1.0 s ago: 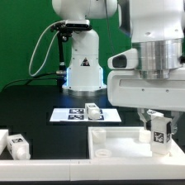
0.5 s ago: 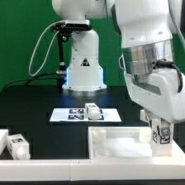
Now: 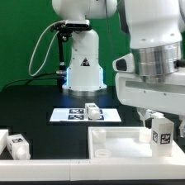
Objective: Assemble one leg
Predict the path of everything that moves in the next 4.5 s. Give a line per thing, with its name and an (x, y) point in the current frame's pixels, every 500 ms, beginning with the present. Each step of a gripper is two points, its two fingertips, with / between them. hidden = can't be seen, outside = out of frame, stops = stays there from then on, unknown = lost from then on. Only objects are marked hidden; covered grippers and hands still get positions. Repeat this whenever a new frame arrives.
gripper: (152, 128)/(180, 134) (144, 130)/(180, 131) (150, 132)/(171, 131) (155, 131)/(170, 133) (161, 131)/(167, 135) (157, 129)/(175, 137) (151, 132)/(182, 136) (152, 133)/(182, 133) (156, 133)/(171, 135) (160, 131)/(169, 136)

